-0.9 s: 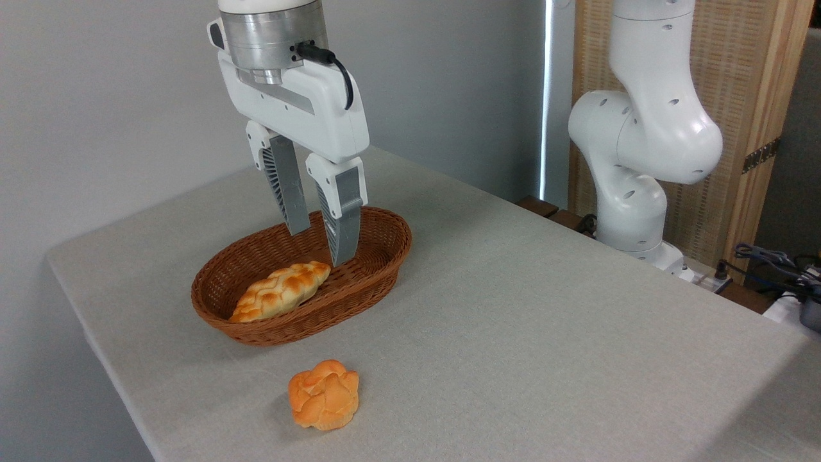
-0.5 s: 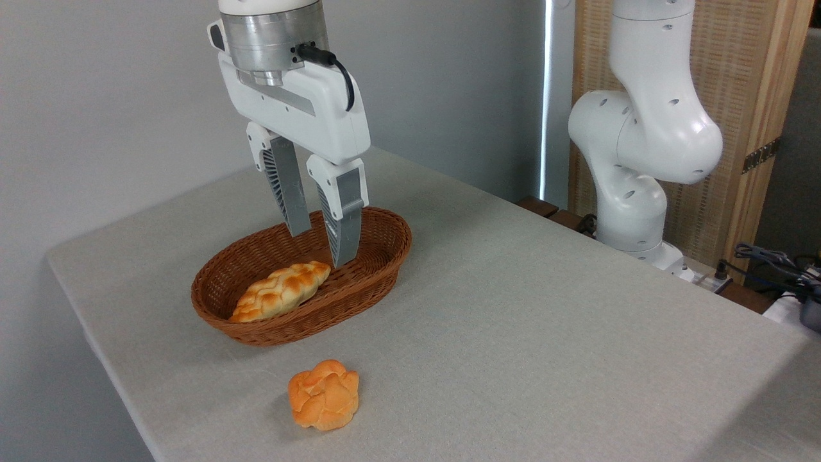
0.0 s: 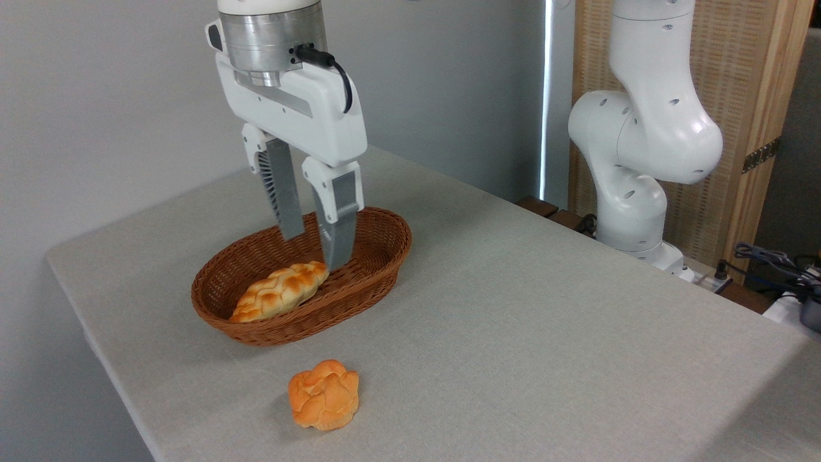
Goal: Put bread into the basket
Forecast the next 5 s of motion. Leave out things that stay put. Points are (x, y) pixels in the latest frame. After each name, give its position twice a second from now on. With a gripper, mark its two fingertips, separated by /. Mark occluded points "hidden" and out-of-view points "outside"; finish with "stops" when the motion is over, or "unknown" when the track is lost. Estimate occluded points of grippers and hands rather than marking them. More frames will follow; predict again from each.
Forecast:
round orange bread roll: (323, 394) (323, 394) (323, 394) (323, 394) (323, 394) (323, 394) (323, 395) (323, 388) (321, 343) (320, 299) (316, 253)
white robot gripper with gray fingers: (291, 239)/(336, 269) (304, 275)/(330, 316) (344, 345)/(346, 397) (360, 357)/(353, 404) (350, 363)/(339, 409) (344, 370)/(329, 415) (346, 375)/(329, 415) (342, 374)/(333, 396) (339, 329)/(333, 350) (337, 285)/(332, 303) (329, 240)/(330, 254)

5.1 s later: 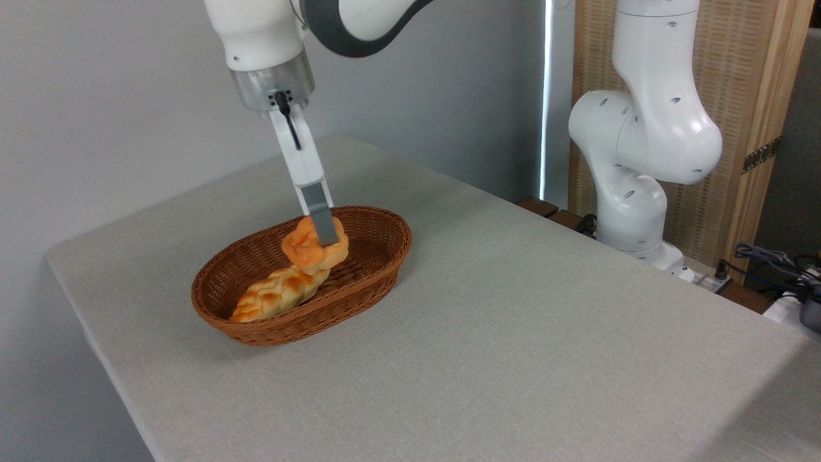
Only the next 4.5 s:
round orange bread roll: (316, 244) (351, 259) (350, 261) (347, 267) stops
white robot gripper with gray fingers: (327, 231)/(330, 244) (361, 249)/(364, 261) (356, 245)/(362, 261) (339, 234)/(351, 261) (317, 227)/(340, 258) (303, 228)/(335, 258) (289, 229)/(330, 258) (280, 229)/(328, 257) (290, 228)/(340, 255) (300, 225)/(349, 253)

